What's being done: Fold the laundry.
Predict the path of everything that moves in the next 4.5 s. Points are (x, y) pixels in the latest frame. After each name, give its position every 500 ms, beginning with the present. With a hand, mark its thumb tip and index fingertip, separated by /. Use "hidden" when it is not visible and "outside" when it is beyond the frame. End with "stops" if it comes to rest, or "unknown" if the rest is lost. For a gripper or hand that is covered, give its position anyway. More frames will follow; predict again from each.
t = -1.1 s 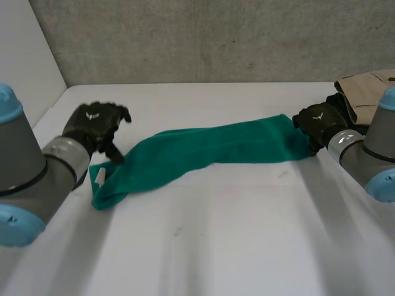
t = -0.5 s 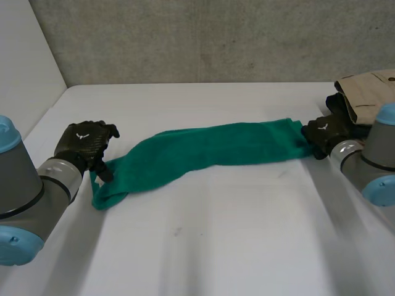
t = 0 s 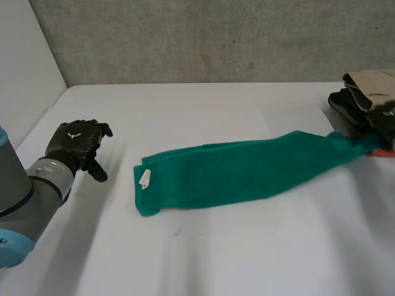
green towel: (245, 172) (227, 174) (209, 175) (206, 180) (208, 186) (209, 191) (209, 191) (209, 191) (204, 186) (251, 104)
left robot hand: (104, 179)/(111, 135) (135, 181)/(146, 133) (166, 183)/(181, 131) (162, 180)/(176, 124) (150, 175)/(162, 117) (145, 175)/(155, 114) (167, 188)/(177, 130) (201, 196)/(237, 130) (214, 195)/(265, 122) (207, 156)/(253, 71)
right robot hand: (384, 147)/(371, 126) (326, 172)/(309, 139) (268, 198)/(246, 151) (246, 203)/(223, 151) (233, 202)/(209, 149) (227, 200)/(201, 146) (245, 192)/(220, 141) (241, 214)/(221, 154) (230, 217)/(215, 167) (280, 112)/(267, 79)

